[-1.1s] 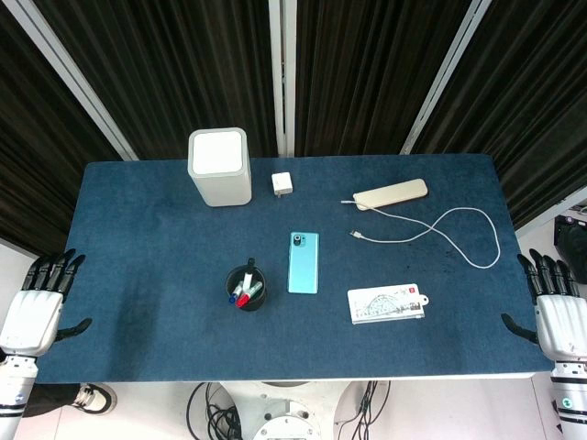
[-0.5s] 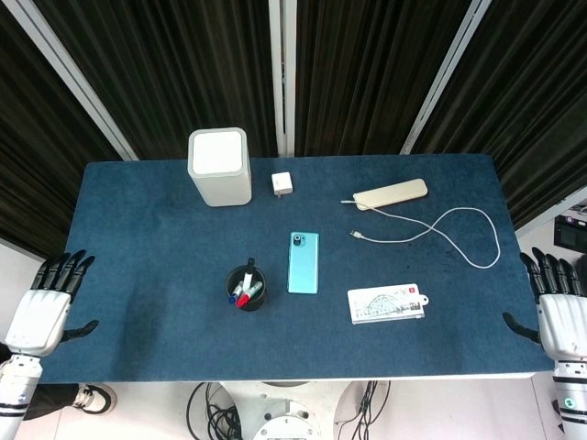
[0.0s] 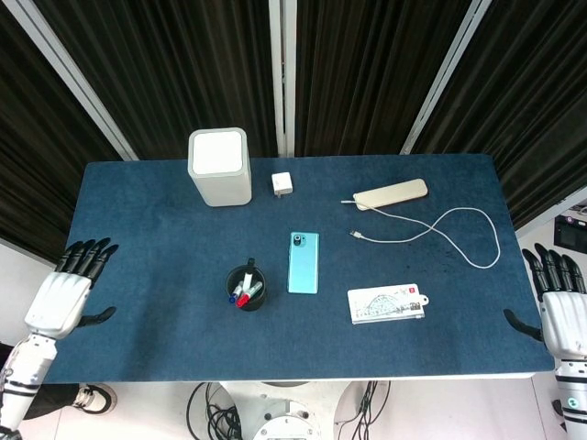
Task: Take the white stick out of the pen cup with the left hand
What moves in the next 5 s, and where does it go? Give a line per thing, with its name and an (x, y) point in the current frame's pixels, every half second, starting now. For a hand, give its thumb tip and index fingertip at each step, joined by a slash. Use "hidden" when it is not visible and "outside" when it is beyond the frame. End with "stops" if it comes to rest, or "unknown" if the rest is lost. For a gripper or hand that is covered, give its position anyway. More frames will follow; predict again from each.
white marker with black cap: (248, 279) (248, 279) (248, 279) (248, 279) (248, 279) (248, 280) (249, 280) (249, 281) (249, 276) (246, 255) (219, 229)
left robot hand: (116, 308)/(118, 245) (180, 272)/(198, 219) (227, 269)/(253, 229) (246, 275)/(271, 246) (248, 271)/(261, 255) (249, 272)/(260, 259) (252, 273)/(262, 263) (254, 275)/(262, 265) (255, 276)/(263, 267) (252, 264)/(261, 255) (230, 243)/(238, 233)
right robot hand: (504, 310)/(523, 249) (504, 310)/(522, 251) (504, 311)/(522, 251) (510, 311)/(530, 252) (515, 309)/(536, 252) stops

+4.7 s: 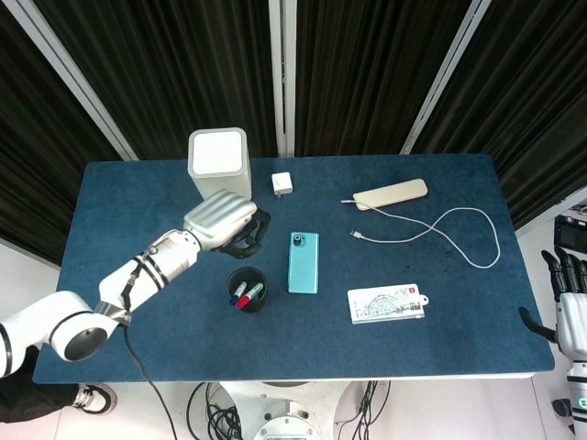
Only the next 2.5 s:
white marker with black cap: (240, 237) (205, 224) hidden (195, 243) (195, 225) (193, 217)
left robot hand: (249, 254)/(258, 244) (216, 236)/(225, 226) (177, 232)/(186, 222) (189, 240)/(208, 202) (196, 250)/(219, 191) (104, 296)/(99, 234)
right robot hand: (519, 308)/(542, 251) (518, 309)/(539, 252) (513, 310)/(532, 253) (514, 311)/(533, 254) (513, 310)/(533, 254) (504, 312)/(520, 255)

